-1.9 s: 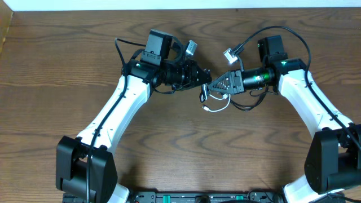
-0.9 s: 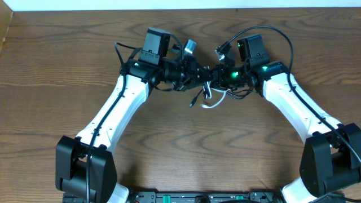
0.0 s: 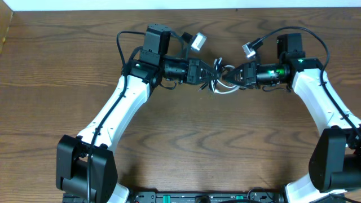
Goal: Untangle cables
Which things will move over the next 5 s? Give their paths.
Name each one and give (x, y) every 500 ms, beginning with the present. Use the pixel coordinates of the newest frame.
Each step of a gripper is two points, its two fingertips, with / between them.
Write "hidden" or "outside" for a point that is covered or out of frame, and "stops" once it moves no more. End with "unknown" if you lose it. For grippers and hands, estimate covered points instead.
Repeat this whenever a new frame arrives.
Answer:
white cable: (222, 81) (221, 77) (226, 79) (231, 81) (236, 83) (235, 85) (213, 105) (208, 105) (209, 97) (209, 94) (211, 98)
black cable: (219, 77) (221, 75) (225, 76) (230, 78) (234, 79) (230, 80) (219, 95) (210, 96) (209, 86) (209, 84) (209, 93)
black cable: (220, 77) (222, 75) (226, 76) (231, 78) (236, 80) (231, 80) (220, 95) (212, 96) (211, 88) (210, 87) (210, 95)
robot's left gripper: (222, 75)/(222, 75) (222, 76)/(223, 76) (222, 76)/(223, 76) (224, 65)/(225, 64) (229, 56)/(229, 56) (224, 74)/(224, 74) (206, 98)/(207, 98) (193, 104)/(194, 104) (191, 104)/(191, 105) (189, 95)/(192, 96) (194, 88)/(199, 89)
robot's right gripper: (222, 78)/(223, 79) (215, 82)/(215, 82) (203, 82)/(203, 82) (203, 72)/(203, 72) (225, 75)/(225, 75) (228, 80)/(235, 82) (241, 88)/(252, 90) (238, 89)/(251, 91) stops

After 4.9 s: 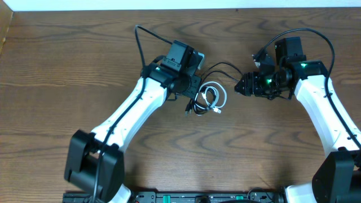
white cable: (211, 98) (212, 101) (212, 104) (213, 104) (212, 103) (237, 117) (252, 126) (252, 126) (246, 117) (223, 90) (211, 92)
black cable: (208, 93) (210, 94) (212, 95) (212, 95) (212, 93) (233, 107) (247, 116) (248, 116) (240, 109) (215, 84) (208, 86)
black cable: (209, 95) (211, 96) (212, 96) (212, 96) (212, 95) (236, 110) (250, 119) (250, 119) (242, 112) (217, 85) (209, 87)
robot's left gripper: (192, 84)/(197, 86) (208, 94)/(213, 96) (219, 103)/(224, 104) (216, 101)/(221, 101) (215, 102)/(216, 102) (209, 88)/(210, 87) (208, 92)/(212, 92) (230, 100)/(238, 100) (238, 108)/(238, 108) (221, 63)/(222, 63) (206, 58)/(207, 57)
robot's right gripper: (236, 88)/(249, 90) (237, 89)/(251, 90) (237, 90)/(252, 91) (238, 90)/(253, 92) (238, 90)/(253, 91) (226, 80)/(236, 80) (260, 83)/(272, 89) (273, 89)/(287, 96) (273, 90)/(287, 97) (244, 84)/(257, 87) (222, 79)/(234, 82)

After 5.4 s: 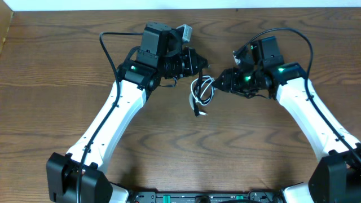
white cable: (201, 92) (209, 91) (217, 89) (227, 88) (236, 88) (237, 90) (235, 89) (238, 76) (236, 58) (229, 54) (229, 56)
black cable: (202, 87) (205, 87) (208, 86) (213, 87) (222, 90) (223, 91) (221, 91) (226, 81) (222, 66) (217, 61) (215, 63)
black cable: (203, 89) (206, 87) (210, 86) (215, 86) (224, 88) (227, 90) (226, 90) (229, 79) (226, 63) (221, 58) (219, 60)
robot's left gripper: (205, 60)/(206, 60) (205, 61)/(206, 60) (195, 59)/(196, 59) (166, 83)/(167, 83) (185, 82)/(194, 80) (213, 88)/(223, 85) (214, 98)/(221, 96) (208, 105)/(209, 105) (182, 73)/(189, 71) (178, 56)/(189, 54) (185, 41)/(202, 39)
robot's right gripper: (214, 85)/(224, 88) (204, 86)/(213, 90) (215, 95)/(215, 95) (237, 87)/(237, 87) (249, 90)/(249, 90) (247, 91)/(247, 91) (243, 91)/(243, 91) (245, 72)/(245, 72) (248, 52)/(248, 52) (245, 51)/(245, 51) (240, 52)/(240, 52)

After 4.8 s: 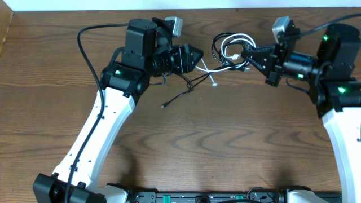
white cable: (230, 55) (228, 56) (226, 58) (228, 60) (229, 62) (228, 65) (230, 67) (228, 69) (216, 70) (220, 72) (222, 74)
black cable: (215, 63) (213, 64) (213, 65) (213, 67) (215, 67) (216, 69) (220, 70) (220, 69) (212, 68) (217, 71) (217, 73)
black cable: (219, 59) (218, 60) (218, 61) (218, 63) (219, 64) (220, 66) (223, 68) (222, 68) (214, 68) (218, 71) (218, 73)
robot's left gripper: (187, 51)/(201, 49) (186, 43)/(202, 38) (200, 46)/(215, 42) (199, 46)/(212, 43) (211, 58)/(223, 56) (210, 53)/(222, 50) (211, 58)/(222, 56) (211, 68)/(224, 66) (211, 63)/(212, 63) (209, 67)/(210, 67) (210, 71)/(211, 71)
robot's right gripper: (242, 53)/(242, 53) (240, 52)/(240, 52) (240, 55)/(240, 55) (240, 55)/(240, 55) (240, 57)/(240, 57) (238, 61)/(238, 61) (248, 62)/(248, 62) (233, 63)/(233, 63) (223, 68)/(223, 68) (250, 73)/(266, 78) (247, 83)/(273, 91)

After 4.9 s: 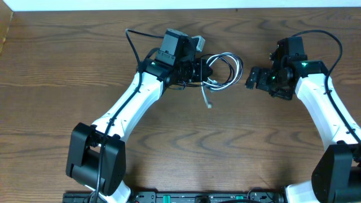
white cable: (222, 74) (221, 74) (221, 74) (222, 74) (222, 74) (222, 74) (220, 77) (215, 88) (213, 90) (208, 86) (207, 81)
black cable: (217, 73) (217, 73) (217, 73) (217, 73) (217, 73) (217, 73) (215, 76) (211, 87) (208, 89) (204, 84) (202, 80)
black cable: (218, 73) (218, 73) (218, 73) (218, 73) (218, 73) (218, 73) (217, 76) (212, 87) (210, 89) (205, 84) (204, 80)
robot's left gripper: (210, 71)/(211, 71) (210, 71)/(211, 71) (210, 71)/(211, 71) (210, 71)/(211, 71) (210, 71)/(211, 71) (210, 71)/(211, 71) (210, 72)/(211, 72) (203, 89)/(204, 89) (202, 91)/(203, 91) (194, 79)/(195, 80) (198, 75)/(199, 75)
robot's right gripper: (247, 83)/(273, 91) (247, 83)/(273, 91) (247, 83)/(273, 91) (247, 83)/(273, 91) (247, 83)/(273, 91) (247, 83)/(273, 91) (247, 83)/(273, 91) (247, 83)/(273, 91) (246, 71)/(271, 80) (232, 73)/(250, 79) (221, 79)/(231, 81)

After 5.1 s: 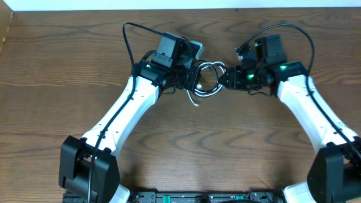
white cable: (207, 81) (208, 90) (220, 89) (219, 96) (220, 104) (218, 105) (218, 104) (216, 82) (206, 70) (196, 70) (190, 70)
black cable: (202, 79) (200, 92) (203, 91) (205, 99) (214, 106) (215, 106) (215, 106) (211, 101) (208, 104) (205, 108) (204, 110)
black cable: (204, 79) (204, 89) (208, 86) (210, 95) (218, 102) (219, 103) (219, 103) (215, 98) (212, 101) (210, 105) (209, 107)
robot's left gripper: (198, 75)/(199, 75) (201, 79)/(202, 79) (190, 71)/(191, 71) (183, 72)/(197, 71) (199, 77)/(217, 80) (207, 97)/(223, 100) (205, 97)/(206, 97) (206, 55)/(208, 56) (191, 33)/(192, 33) (167, 12)/(168, 13) (144, 11)/(145, 11)
robot's right gripper: (220, 81)/(228, 82) (234, 95)/(236, 95) (261, 95)/(261, 95) (239, 82)/(239, 82) (250, 79)/(252, 79) (265, 80)/(276, 83) (264, 80)/(275, 84) (248, 80)/(261, 83) (228, 85)/(240, 87) (218, 88)/(230, 90) (216, 91)/(227, 93)

